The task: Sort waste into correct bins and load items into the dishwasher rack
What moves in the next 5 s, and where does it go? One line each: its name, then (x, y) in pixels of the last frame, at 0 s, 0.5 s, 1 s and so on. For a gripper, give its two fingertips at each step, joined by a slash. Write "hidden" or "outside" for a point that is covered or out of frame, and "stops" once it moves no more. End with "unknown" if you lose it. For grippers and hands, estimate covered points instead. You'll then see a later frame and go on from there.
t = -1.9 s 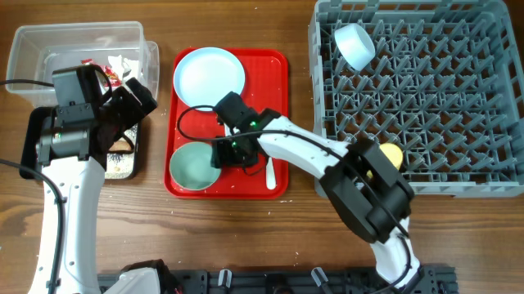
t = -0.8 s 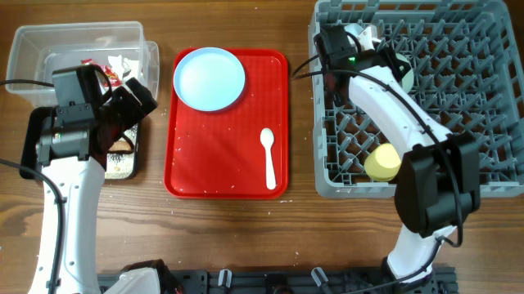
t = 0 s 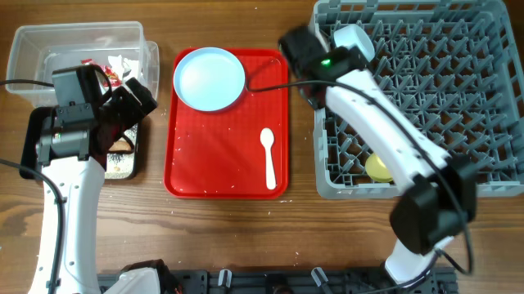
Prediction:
light blue plate: (209, 79) (209, 79) (209, 79) (303, 58) (398, 38) (405, 58) (409, 66) (412, 70) stops
white plastic spoon: (269, 158) (269, 158) (269, 158) (269, 158) (269, 158) (269, 158) (269, 158) (269, 158) (269, 158) (269, 158) (303, 123)
robot's right gripper: (328, 90)/(362, 65) (238, 70)/(259, 71) (239, 88)/(245, 89) (260, 88)/(260, 88) (458, 12)/(459, 12) (445, 33)/(445, 33) (395, 33)/(448, 25) (273, 100)/(300, 94) (254, 127)/(275, 120) (262, 138)/(274, 135) (273, 120)/(274, 120)

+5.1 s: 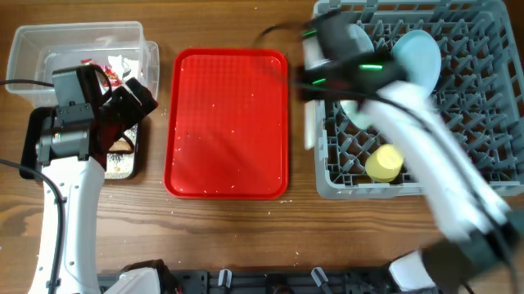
white plastic spoon: (309, 116) (387, 121) (399, 131) stops
robot's left gripper: (115, 118)/(149, 93) (115, 118)/(149, 93) (115, 118)/(149, 93) (115, 118)/(149, 93) (115, 118)/(149, 93) (115, 118)/(149, 93) (114, 114)/(148, 89) (121, 150)/(155, 138) (126, 160)/(165, 152) stops
robot's right gripper: (309, 82)/(310, 82) (456, 88)/(469, 124) (423, 149)/(471, 167) (389, 134)/(439, 129) (363, 153)/(406, 147) stops

